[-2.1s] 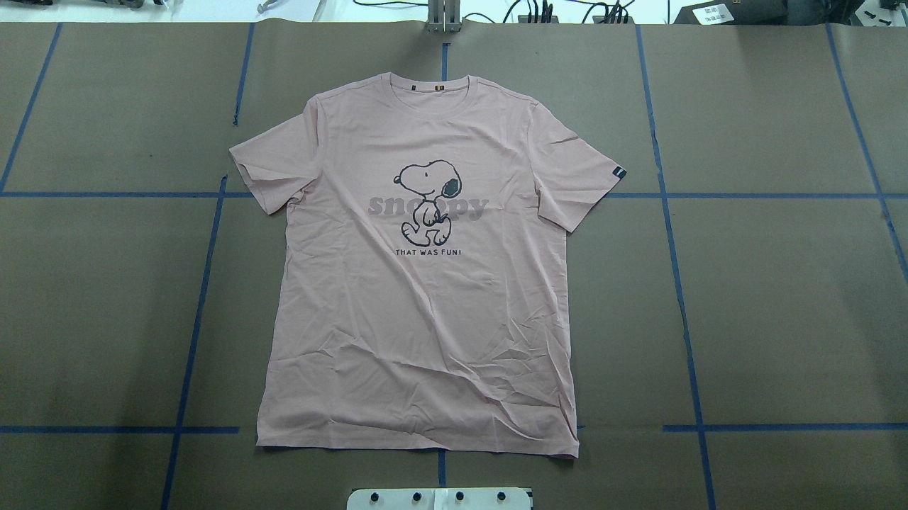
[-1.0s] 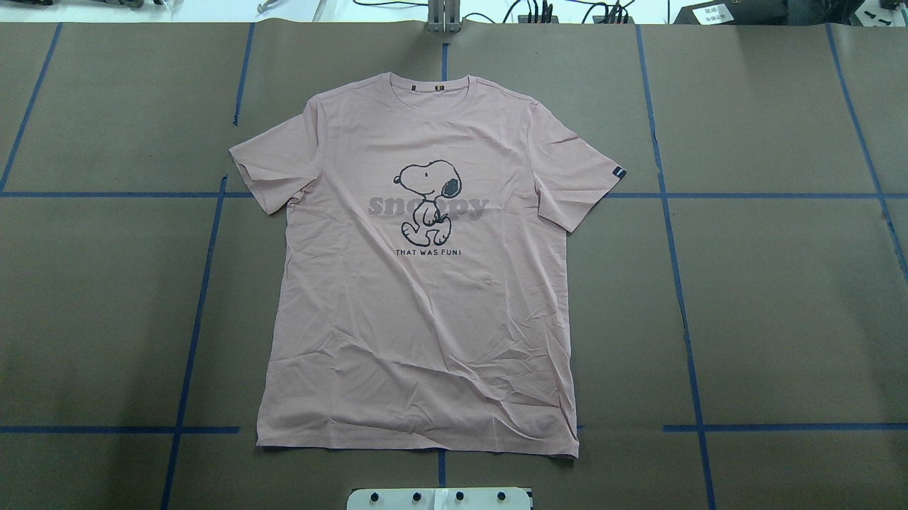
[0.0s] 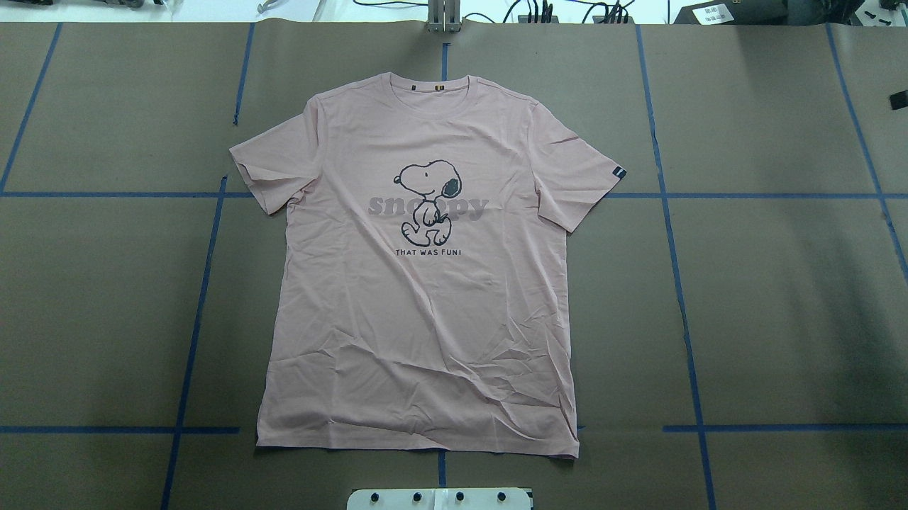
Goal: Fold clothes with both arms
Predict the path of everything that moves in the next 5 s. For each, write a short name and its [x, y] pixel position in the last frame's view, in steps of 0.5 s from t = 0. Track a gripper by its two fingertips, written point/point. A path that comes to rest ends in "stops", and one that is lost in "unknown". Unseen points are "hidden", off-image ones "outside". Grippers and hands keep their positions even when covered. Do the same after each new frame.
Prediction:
robot's right gripper: [886, 103]/outside [689, 93]/[730, 94] [612, 129]/[647, 128] [605, 155]/[636, 154] [599, 168]/[628, 167] [605, 171]/[632, 170] [603, 167]/[621, 168] [598, 158]/[600, 158] [539, 148]/[541, 149] [492, 155]/[495, 156] [470, 137]/[499, 140]

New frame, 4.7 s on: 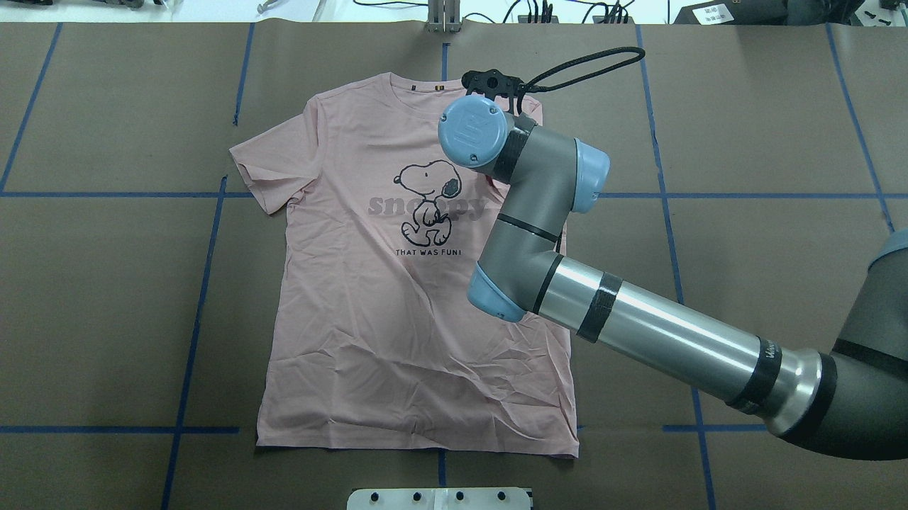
robot's left gripper: outside outside [46, 83]/[88, 95] [162, 101]/[197, 103] [201, 119]/[231, 122] [214, 133]/[241, 136] [223, 144]/[249, 147] [231, 149]/[246, 151] [242, 148]/[242, 148] [269, 128]/[269, 129] [345, 124]/[345, 124]
robot's right gripper: [484, 154]/[490, 155] [479, 120]/[516, 123] [621, 65]/[674, 61] [719, 67]/[769, 60] [724, 68]/[774, 61] stops

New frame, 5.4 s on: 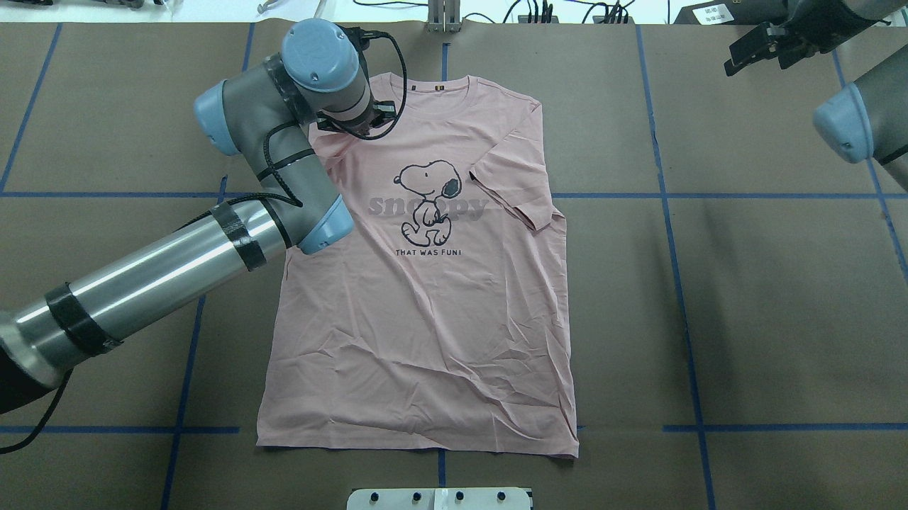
robot's left gripper: [369, 132]/[370, 132] [357, 132]/[381, 132] [284, 128]/[332, 138] [278, 140]/[308, 144] [285, 144]/[304, 146] [295, 149]/[305, 150] [305, 158]/[307, 158] [317, 156]/[318, 156] [335, 167]/[336, 167] [348, 190]/[357, 191] [320, 193]/[363, 202]
robot's right gripper: [727, 72]/[777, 65] [725, 73]/[775, 66] [725, 73]/[775, 66] [725, 73]/[775, 66] [725, 74]/[775, 67] [725, 74]/[776, 67] [725, 74]/[776, 67] [725, 74]/[776, 67] [725, 74]/[776, 67] [725, 74]/[775, 67] [683, 81]/[735, 81]

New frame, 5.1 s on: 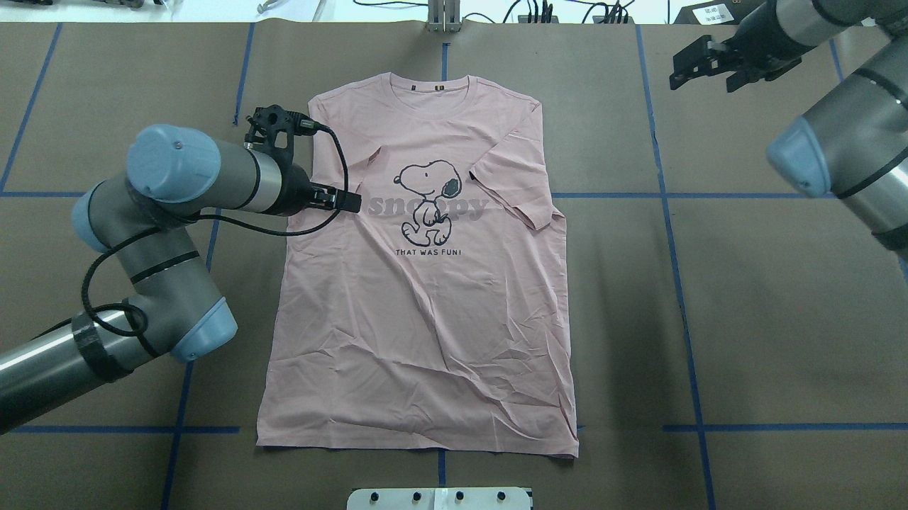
robot's left gripper: [312, 195]/[357, 205] [249, 230]/[298, 237] [251, 333]/[301, 332] [259, 398]/[293, 395] [258, 423]/[292, 422] [257, 429]/[291, 428] [260, 430]/[289, 429] [273, 430]/[276, 430] [276, 429]/[276, 429] [278, 430]/[279, 430] [247, 432]/[271, 431]
robot's right gripper: [667, 89]/[719, 92] [578, 226]/[634, 238] [532, 350]/[586, 365] [525, 369]/[581, 383] [525, 369]/[581, 384] [525, 370]/[581, 384] [525, 370]/[581, 384] [524, 372]/[580, 386] [531, 401]/[571, 410] [543, 414]/[579, 422] [540, 416]/[576, 424]

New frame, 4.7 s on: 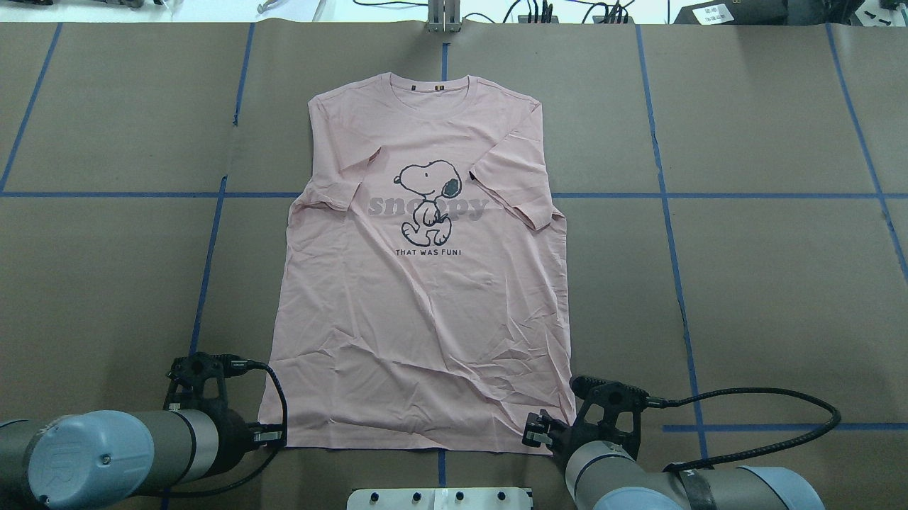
pink Snoopy T-shirt: [424, 273] [424, 273] [424, 273] [424, 273] [424, 273] [424, 273] [424, 275] [425, 295] [426, 315] [424, 279] [417, 240]
robot's left gripper: [275, 430]/[276, 430] [240, 433]/[272, 432] [259, 434]/[289, 433] [274, 430]/[281, 429] [276, 428]/[277, 428] [277, 427]/[278, 427] [277, 427]/[278, 427] [277, 425]/[278, 425] [223, 429]/[224, 429] [217, 344]/[218, 344] [214, 178]/[216, 178]
robot's right gripper: [542, 415]/[578, 423] [540, 416]/[576, 424] [540, 414]/[577, 423] [541, 414]/[578, 422] [544, 417]/[580, 425] [553, 430]/[583, 437] [563, 442]/[578, 445] [565, 442]/[566, 442] [621, 441]/[622, 441] [642, 384]/[643, 384] [612, 216]/[613, 217]

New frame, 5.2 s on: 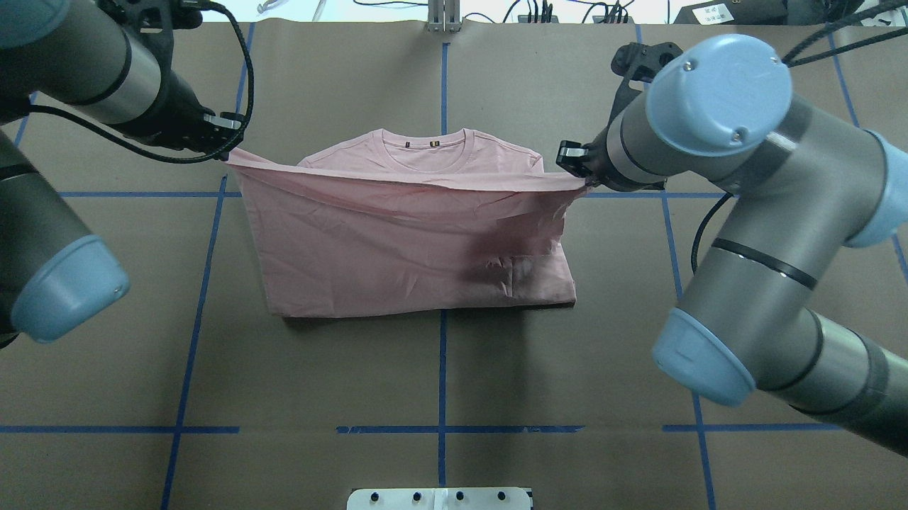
pink Snoopy T-shirt: [411, 229] [415, 224] [419, 226] [420, 227] [420, 228] [420, 228] [420, 228] [417, 226] [411, 222] [406, 218] [372, 211]
robot's left gripper: [225, 152]/[227, 152] [257, 130]/[259, 130] [270, 145]/[271, 146] [269, 158]/[291, 160] [219, 193]/[269, 200] [245, 264]/[272, 263] [265, 285]/[290, 284] [276, 300]/[296, 299] [289, 299]/[290, 299] [247, 247]/[248, 247] [207, 143]/[207, 143]
robot's right gripper: [589, 176]/[590, 177] [555, 134]/[556, 134] [547, 140]/[547, 140] [536, 144]/[551, 145] [565, 136]/[616, 132] [578, 137]/[630, 132] stops

